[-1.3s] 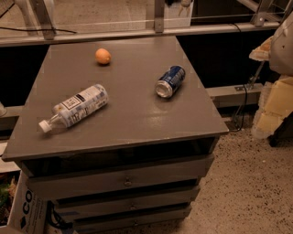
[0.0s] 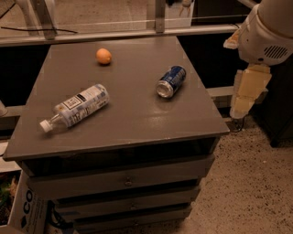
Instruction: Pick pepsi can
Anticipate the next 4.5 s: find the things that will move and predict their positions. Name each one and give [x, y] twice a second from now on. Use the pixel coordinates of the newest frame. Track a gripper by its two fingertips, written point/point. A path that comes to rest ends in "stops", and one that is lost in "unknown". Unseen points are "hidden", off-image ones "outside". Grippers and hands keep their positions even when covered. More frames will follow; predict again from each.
robot gripper: [224, 45]/[235, 117] [213, 43]/[230, 108] [202, 46]/[232, 106] [199, 44]/[228, 104] [188, 42]/[216, 98] [176, 45]/[207, 94] [165, 49]/[201, 93] [155, 55]/[194, 93] [155, 61]/[187, 91] [158, 67]/[179, 87]

